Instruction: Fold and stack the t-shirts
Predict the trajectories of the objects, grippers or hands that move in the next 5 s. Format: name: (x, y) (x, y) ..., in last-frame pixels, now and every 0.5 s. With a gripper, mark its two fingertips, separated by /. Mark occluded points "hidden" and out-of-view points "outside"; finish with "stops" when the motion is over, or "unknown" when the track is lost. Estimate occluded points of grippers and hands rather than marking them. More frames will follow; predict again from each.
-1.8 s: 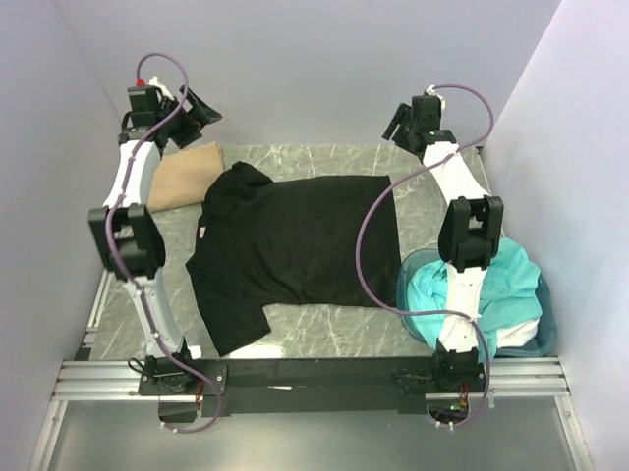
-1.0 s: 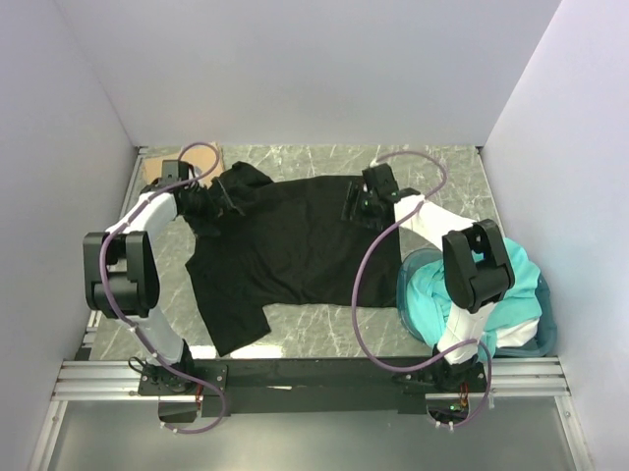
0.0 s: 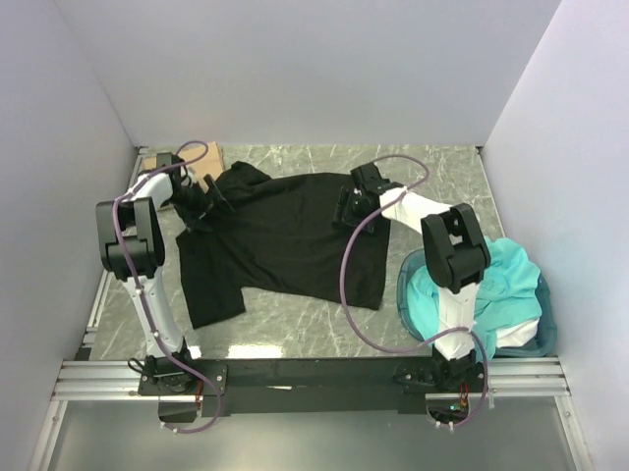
robot's left gripper: (213, 230)/(233, 211) (215, 209)/(235, 191) (203, 202)/(228, 188) (156, 267)/(179, 241) (167, 292)/(180, 270) (170, 293)/(181, 276) (173, 298)/(182, 286) (181, 293)/(183, 290) (188, 288)/(188, 288) (190, 270)/(190, 270) (181, 270)/(181, 270)
robot's right gripper: (333, 225)/(352, 231) (329, 202)/(346, 209) (317, 193)/(334, 198) (329, 209)/(348, 214) (357, 223)/(376, 229) (367, 222)/(386, 228) (368, 229)/(386, 235) (369, 232)/(387, 239) (365, 249)/(383, 253) (350, 301)/(368, 305) (350, 304)/(368, 308)

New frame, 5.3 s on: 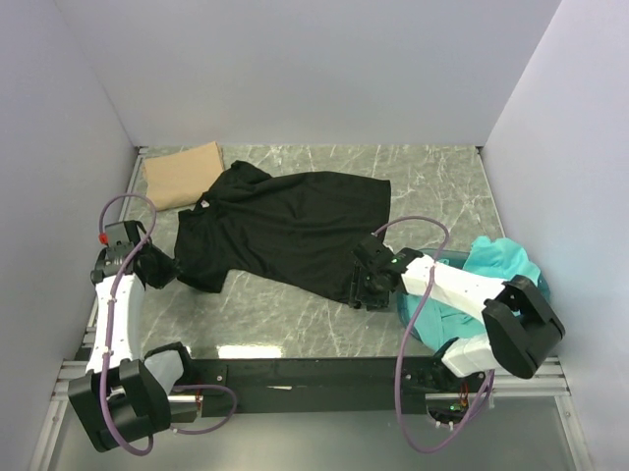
robot's left gripper: (180, 271)/(180, 271) (176, 271)/(176, 271) (164, 271)/(164, 271) (151, 271)/(151, 271) (163, 263)/(163, 263) (185, 232)/(185, 232) (197, 207)/(197, 207) (208, 188)/(208, 188) (214, 186)/(215, 185) (197, 193)/(212, 180) (179, 233)/(192, 218)
robot's right gripper: (351, 304)/(366, 307) (359, 303)/(364, 304) (363, 306)/(363, 306) (368, 312)/(368, 312) (371, 292)/(371, 292) (377, 275)/(377, 275) (378, 260)/(378, 260) (380, 261)/(380, 261) (382, 262)/(382, 262) (375, 231)/(386, 234) (352, 256)/(362, 257)

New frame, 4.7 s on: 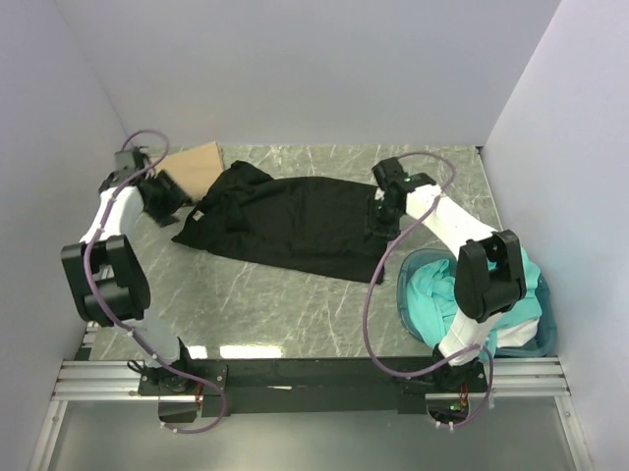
black t-shirt: (289, 223) (289, 223) (289, 223) (290, 223) (288, 233) (284, 253) (282, 262) stops
robot's left gripper: (180, 219)/(194, 204) (180, 240)/(194, 225) (184, 250)/(197, 236) (192, 243)/(192, 243) (186, 258)/(186, 258) (174, 273)/(174, 273) (153, 285)/(168, 267) (199, 267)/(215, 253) (215, 275)/(230, 264) (238, 257)/(239, 256) (252, 253)/(253, 253)
robot's right gripper: (365, 241)/(376, 243) (350, 261)/(360, 262) (351, 268)/(360, 269) (351, 269)/(360, 270) (352, 285)/(361, 286) (346, 316)/(356, 316) (354, 319)/(366, 318) (347, 297)/(360, 296) (349, 296)/(362, 295) stops

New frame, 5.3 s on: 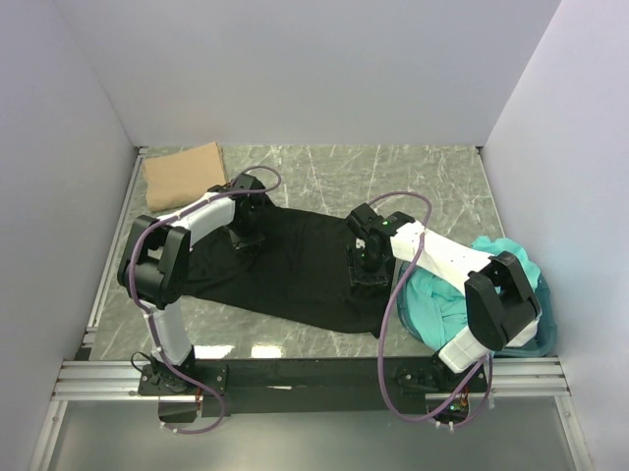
black t-shirt: (281, 264) (281, 264) (281, 264) (280, 265) (276, 271) (273, 278) (272, 281) (270, 285) (267, 292) stops
robot's left gripper: (253, 253)/(255, 253) (246, 249)/(268, 243) (219, 235)/(244, 220) (213, 268)/(233, 248) (211, 281)/(226, 257) (195, 290)/(212, 264) (207, 261)/(227, 241) (214, 266)/(231, 243) (198, 281)/(215, 255) (184, 233)/(202, 210) (201, 219)/(220, 198)
robot's right gripper: (353, 293)/(366, 293) (353, 294)/(366, 293) (348, 285)/(361, 284) (342, 284)/(354, 283) (343, 300)/(354, 299) (347, 309)/(358, 308) (338, 285)/(349, 284) (341, 296)/(351, 296) (332, 308)/(344, 307) (352, 247)/(364, 249) (377, 246)/(389, 248)

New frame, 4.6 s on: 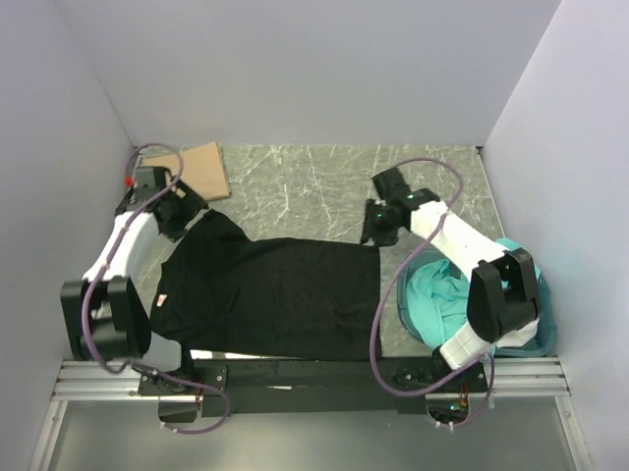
black t-shirt: (266, 293) (266, 293) (266, 293) (266, 293) (266, 293) (266, 293) (266, 293) (266, 292) (267, 286) (269, 270) (272, 263)
robot's left gripper: (188, 230)/(207, 207) (201, 219)/(220, 198) (204, 223)/(222, 202) (205, 222)/(223, 203) (207, 219)/(220, 207) (199, 217)/(210, 207) (202, 220)/(209, 215) (207, 216)/(207, 216) (210, 194)/(210, 194) (210, 176)/(210, 176) (207, 195)/(207, 195)
robot's right gripper: (361, 243)/(373, 245) (378, 247)/(389, 249) (373, 246)/(383, 249) (371, 246)/(379, 248) (374, 249)/(374, 249) (375, 249)/(375, 249) (375, 249)/(375, 249) (376, 249)/(376, 249) (374, 234)/(374, 234) (373, 213)/(373, 213) (376, 211)/(376, 211)

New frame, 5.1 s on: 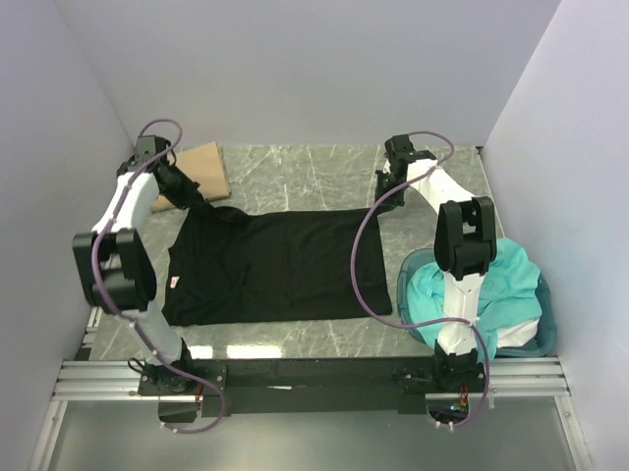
black t-shirt: (273, 265) (276, 272) (276, 278) (276, 281) (275, 283) (275, 283) (275, 283) (275, 283) (275, 282) (273, 274) (273, 263)
robot's left gripper: (205, 201)/(205, 201) (200, 231)/(200, 231) (194, 246)/(194, 246) (187, 257)/(187, 257) (181, 277)/(187, 264) (178, 273)/(188, 253) (161, 271)/(172, 254) (169, 273)/(177, 260) (176, 265)/(177, 264) (173, 249)/(173, 249) (172, 232)/(186, 217)
robot's right gripper: (377, 213)/(377, 213) (381, 217)/(381, 217) (383, 231)/(383, 231) (386, 250)/(386, 250) (378, 265)/(382, 265) (375, 243)/(385, 243) (376, 245)/(386, 246) (376, 250)/(386, 251) (379, 252)/(380, 252) (383, 246)/(383, 246) (379, 235)/(385, 236)

